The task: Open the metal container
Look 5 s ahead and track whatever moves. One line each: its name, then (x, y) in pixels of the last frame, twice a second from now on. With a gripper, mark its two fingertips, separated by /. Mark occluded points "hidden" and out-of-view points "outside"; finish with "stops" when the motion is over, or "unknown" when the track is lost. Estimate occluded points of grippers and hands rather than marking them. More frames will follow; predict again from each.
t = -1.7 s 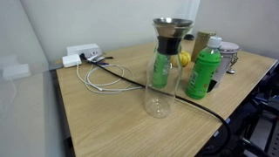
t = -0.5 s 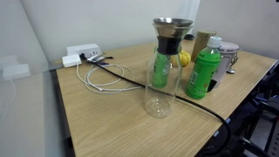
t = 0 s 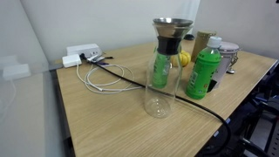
gripper: outside outside outside outside outside/(277, 17) (270, 32)/(261, 34) (256, 36)/(242, 40) (254, 40)/(236, 44) (257, 42)/(238, 47) (256, 48)/(238, 54) (250, 51)/(232, 58)

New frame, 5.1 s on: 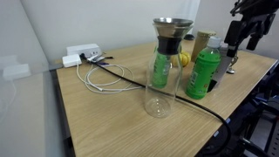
hinged lid of pink metal canister: (226, 46) (226, 46) (226, 46) (226, 46) (225, 45) (225, 45) (225, 44) (224, 43) (223, 42) (222, 41) (221, 39)
gripper: (248, 50)/(231, 56) (249, 48)/(232, 55) (246, 52)/(235, 57) (243, 51)/(232, 55) (240, 53)/(236, 55) (240, 52)/(236, 53) (241, 50)/(237, 52) (240, 48)/(236, 50) (240, 46)/(236, 47) (239, 44)/(235, 45) (236, 41)/(232, 42)

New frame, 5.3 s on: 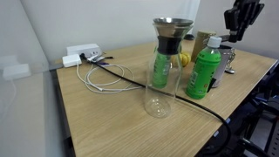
hinged lid of pink metal canister: (221, 38) (220, 38) (219, 36) (217, 35) (215, 34) (214, 33) (211, 33) (207, 32) (205, 33) stops
gripper: (236, 40)/(232, 42) (237, 38)/(233, 40) (236, 36)/(232, 38) (233, 33)/(229, 35) (228, 33)/(227, 33) (230, 30)/(222, 33) (225, 28)/(219, 30) (214, 28)/(209, 30) (210, 23)/(205, 25) (207, 21)/(201, 22) (205, 14)/(198, 15)

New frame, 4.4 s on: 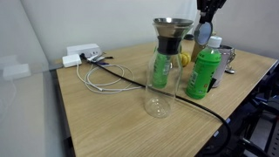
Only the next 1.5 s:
gripper: (207, 22)/(202, 23) (205, 16)/(198, 17) (215, 0)/(202, 1) outside

